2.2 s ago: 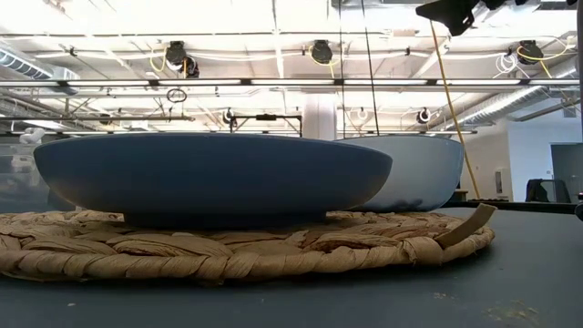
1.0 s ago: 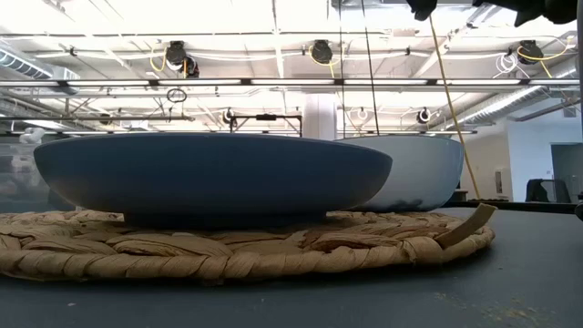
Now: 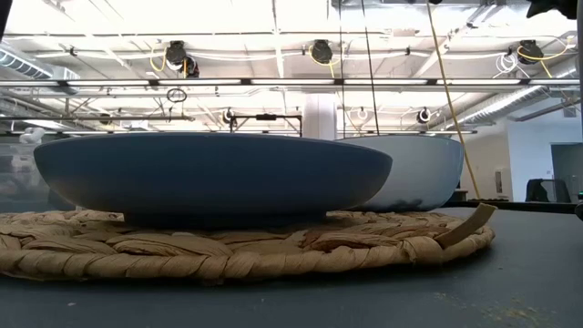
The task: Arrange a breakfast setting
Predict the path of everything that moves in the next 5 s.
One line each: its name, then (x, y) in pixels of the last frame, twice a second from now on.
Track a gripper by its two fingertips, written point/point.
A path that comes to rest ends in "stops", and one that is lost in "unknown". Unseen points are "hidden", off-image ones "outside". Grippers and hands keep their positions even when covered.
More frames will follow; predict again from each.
Cheerios Protein cereal box: hidden hidden hidden hidden (399, 0) (390, 0) (385, 0) (382, 0) stops
robot's right gripper: outside outside outside outside outside outside/(408, 2) outside/(403, 10) (406, 3)/(399, 17) stops

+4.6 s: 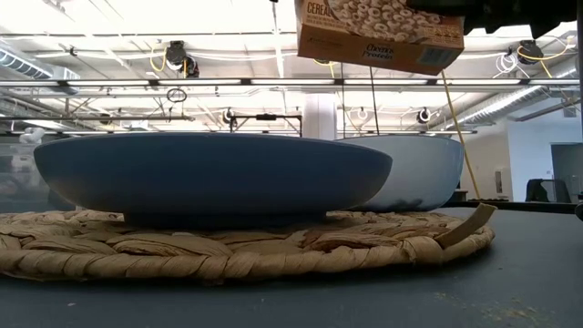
Cheerios Protein cereal box: (380, 0) (380, 0) (378, 0) (361, 0) (333, 0) (264, 0) (206, 7) (195, 43) (184, 79) (175, 112) (171, 133)
robot's left gripper: outside outside outside outside outside outside outside (166, 4)/(166, 4) (170, 64)/(170, 64) (160, 101)/(161, 100) (158, 129)/(158, 129)
robot's right gripper: (406, 3)/(399, 17) (406, 3)/(399, 17) outside/(397, 19) outside/(394, 27) outside/(399, 19) outside/(406, 7) outside/(406, 7) outside/(406, 7) outside/(406, 7) outside/(406, 6) outside/(402, 11)

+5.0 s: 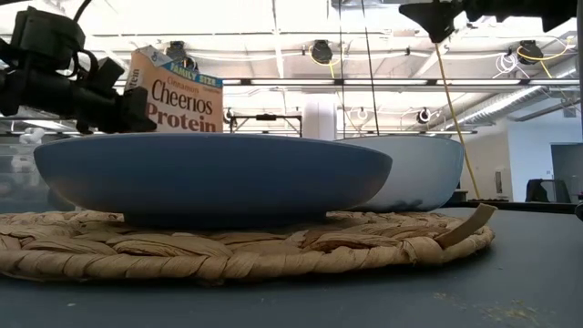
Cheerios Protein cereal box: (171, 133) (170, 133) (172, 133) (172, 133) (172, 133) (172, 132) (164, 128) (157, 123) (166, 125) (173, 128) (173, 128)
robot's left gripper: (158, 129)/(158, 129) (158, 128)/(159, 128) (153, 130)/(164, 127) (151, 125)/(168, 120) (151, 100)/(168, 93) (150, 78)/(165, 69) (151, 56)/(165, 44) (157, 57)/(171, 46) (162, 73)/(176, 67) (163, 78)/(177, 72) (162, 78)/(178, 72)

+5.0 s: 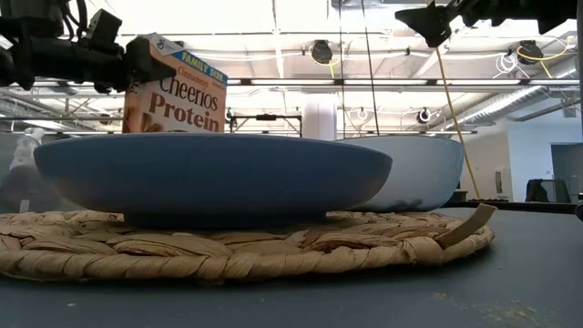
robot's left gripper: (162, 78)/(178, 72) (159, 77)/(180, 68) (158, 63)/(178, 50) (155, 49)/(172, 32) (148, 33)/(164, 14) outside outside outside outside outside outside
robot's right gripper: outside/(399, 16) outside/(399, 16) outside/(399, 16) outside/(399, 16) outside/(399, 16) outside/(399, 16) outside/(400, 17) outside outside outside outside

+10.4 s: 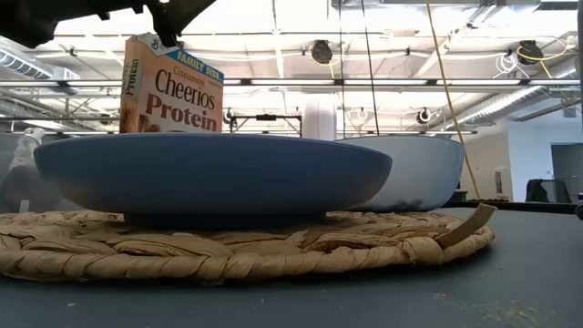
brown bagel half: hidden hidden hidden hidden hidden (230, 103) (233, 118) (233, 118) (233, 119) (235, 123) (236, 126)
robot's right gripper: outside outside outside outside outside (238, 58)/(240, 72) (237, 78)/(240, 92) (237, 78)/(240, 92) (237, 78)/(240, 92) (233, 63)/(243, 105) (229, 48)/(242, 110)

